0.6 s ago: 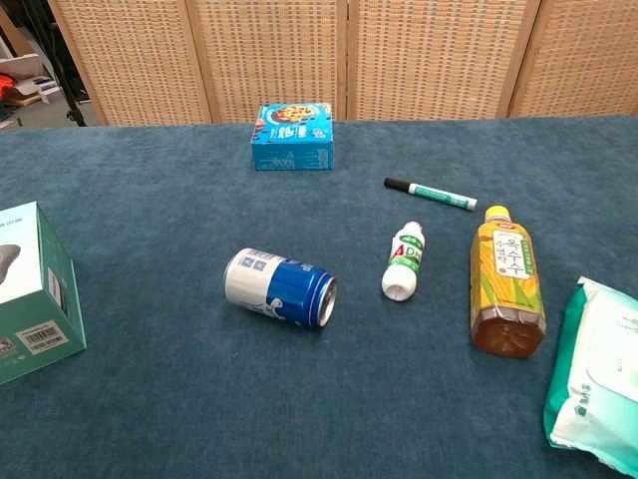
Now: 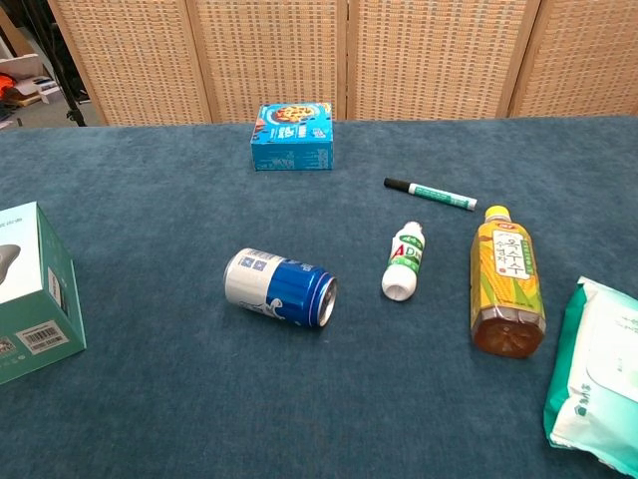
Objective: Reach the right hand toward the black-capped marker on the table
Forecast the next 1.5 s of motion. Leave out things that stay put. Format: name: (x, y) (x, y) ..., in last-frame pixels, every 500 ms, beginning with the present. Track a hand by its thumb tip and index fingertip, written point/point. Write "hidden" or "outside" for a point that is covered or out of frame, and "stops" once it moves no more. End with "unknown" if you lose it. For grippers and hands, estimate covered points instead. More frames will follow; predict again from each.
robot hand: outside (632, 129)/(549, 70) (481, 160)/(423, 131) (484, 191)/(440, 177)

